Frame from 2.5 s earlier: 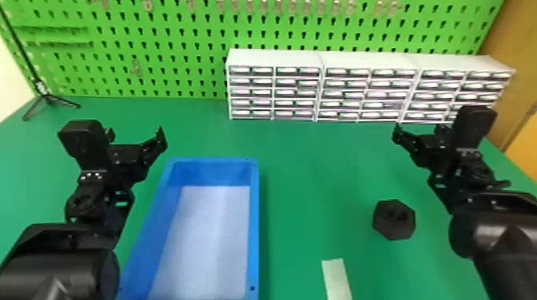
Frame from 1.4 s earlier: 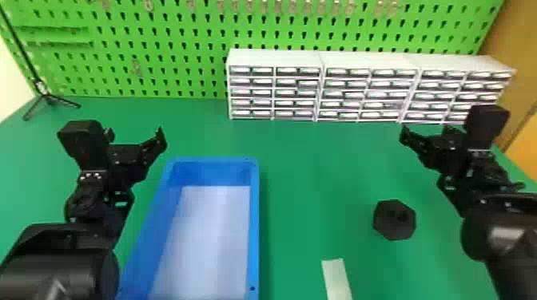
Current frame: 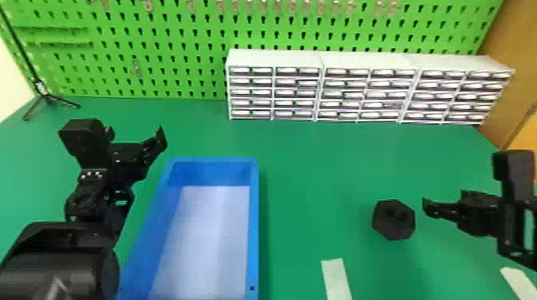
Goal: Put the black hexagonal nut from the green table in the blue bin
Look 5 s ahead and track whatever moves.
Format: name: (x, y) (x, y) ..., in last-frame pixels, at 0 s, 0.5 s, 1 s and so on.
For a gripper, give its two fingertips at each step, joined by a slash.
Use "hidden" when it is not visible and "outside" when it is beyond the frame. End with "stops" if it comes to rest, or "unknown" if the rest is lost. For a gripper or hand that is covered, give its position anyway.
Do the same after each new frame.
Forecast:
robot's right gripper: (422, 201)/(458, 195) (430, 219)/(463, 207) (426, 235)/(456, 218) (425, 242)/(454, 224) (426, 241)/(455, 222) (425, 239)/(454, 221) (424, 238)/(452, 220) (411, 229)/(437, 209) (395, 213)/(419, 193) (386, 209)/(409, 189) (393, 211)/(415, 191)

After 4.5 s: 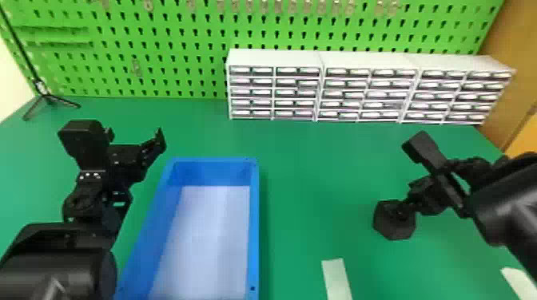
black hexagonal nut: (394, 220) (394, 220) (394, 221) (395, 222) (394, 218) (395, 215) (394, 193) (387, 152) (350, 128) (301, 134) (252, 147)
robot's right gripper: (386, 209)/(409, 189) (393, 211)/(415, 191) (393, 215)/(415, 195) (391, 216)/(406, 202) (393, 214)/(399, 208) (395, 212)/(400, 208) (400, 187)/(405, 183) (394, 147)/(399, 143) (354, 120)/(358, 117) (297, 125)/(301, 122) (255, 139)/(259, 135)

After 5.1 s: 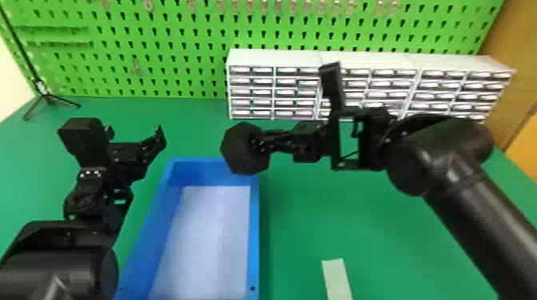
black hexagonal nut: (245, 148) (220, 185) (208, 206) stops
robot's right gripper: (249, 143)/(253, 139) (222, 178)/(227, 173) (210, 195)/(217, 186) (212, 203)/(233, 178) (214, 204)/(236, 177) (222, 191)/(245, 165) (256, 134)/(281, 114) (299, 90)/(328, 77) (343, 79)/(378, 74) (361, 94)/(401, 92) (361, 109)/(402, 109)

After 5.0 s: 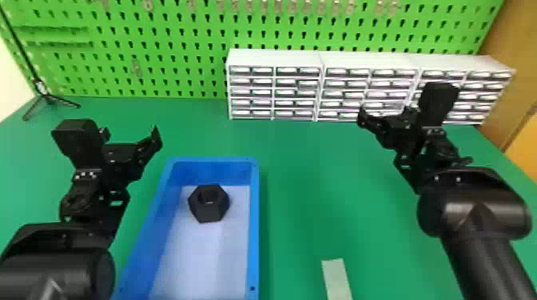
robot's right gripper: (361, 108)/(401, 108) (359, 126)/(398, 126) (358, 130)/(398, 129) (359, 130)/(399, 129) (359, 127)/(399, 127) (355, 130)/(394, 130) stops

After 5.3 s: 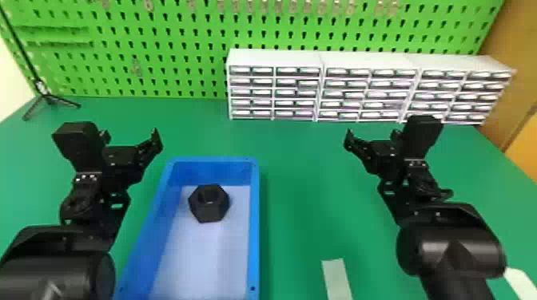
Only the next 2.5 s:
robot's left gripper: (106, 131)/(153, 129) (107, 132)/(153, 130) (109, 130)/(156, 128) (109, 129)/(155, 127) (102, 130)/(149, 128) (91, 131)/(139, 128)

